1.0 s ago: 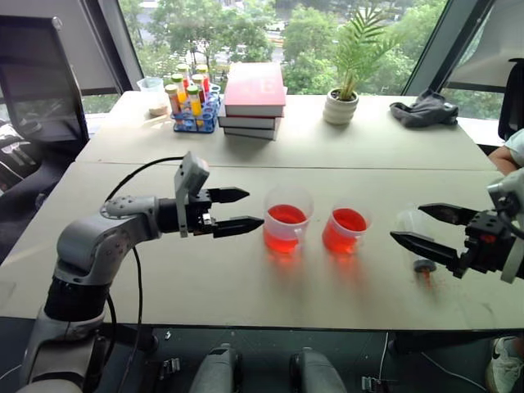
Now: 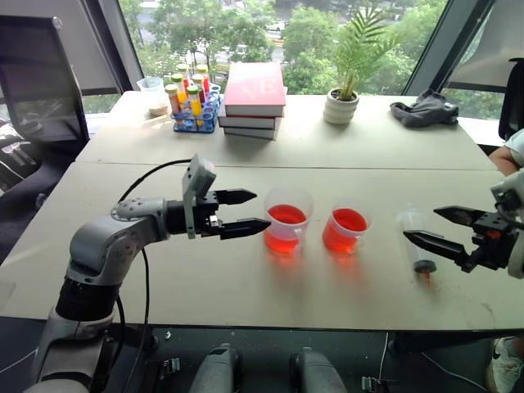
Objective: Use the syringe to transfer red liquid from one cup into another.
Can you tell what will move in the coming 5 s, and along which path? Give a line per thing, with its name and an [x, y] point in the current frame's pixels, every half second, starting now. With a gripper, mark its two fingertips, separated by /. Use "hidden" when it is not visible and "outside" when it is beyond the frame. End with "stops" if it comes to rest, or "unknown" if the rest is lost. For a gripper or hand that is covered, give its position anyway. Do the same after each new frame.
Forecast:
clear plastic syringe: [418, 240] [418, 240] [416, 216] [413, 175] [377, 119] [337, 150] [298, 181] [282, 194] [282, 196] [287, 191] [286, 188]
left gripper: [257, 195]/[272, 223] [268, 194]/[282, 221] [264, 188]/[279, 216] [252, 181]/[267, 209] [247, 168]/[262, 196] [261, 158]/[275, 187] [276, 149]/[288, 178] [286, 147]/[295, 170] [289, 157]/[292, 162] [293, 146]/[296, 151] [292, 140]/[293, 145]
right gripper: [403, 233]/[433, 210] [407, 213]/[415, 206] [400, 195]/[405, 191] [395, 163]/[401, 159] [358, 109]/[370, 105] [319, 145]/[335, 137] [281, 180]/[300, 168] [266, 195]/[286, 182] [267, 199]/[287, 185] [271, 193]/[292, 179] [270, 194]/[291, 181]

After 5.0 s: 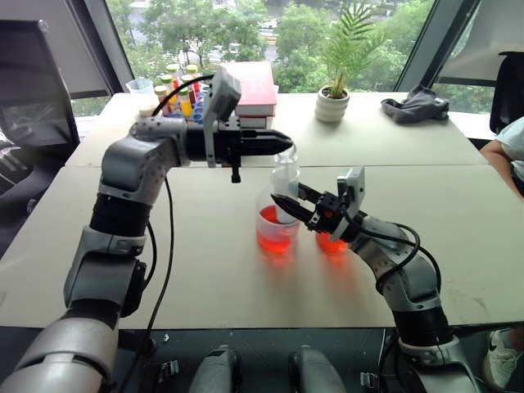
clear plastic syringe: [286, 188] [278, 184] [283, 171] [385, 92] [371, 126] [358, 160] [356, 161] [356, 165] [359, 165] [385, 131] [401, 114]
left gripper: [292, 140]/[293, 145] [269, 114]/[282, 151] [260, 129]/[271, 163] [279, 139]/[289, 170] [329, 120]/[339, 146] [378, 102]/[388, 123] [382, 110]/[387, 116] [382, 117]/[384, 124] [384, 118]/[386, 124] [327, 116]/[340, 149] [282, 124]/[294, 153]
right gripper: [270, 194]/[291, 181] [263, 196]/[283, 181] [267, 179]/[288, 165] [355, 101]/[391, 92] [346, 132]/[378, 123] [337, 164]/[366, 155] [336, 166]/[365, 156] [337, 165]/[367, 153] [340, 162]/[370, 151] [364, 128]/[395, 119] [381, 108]/[407, 102]

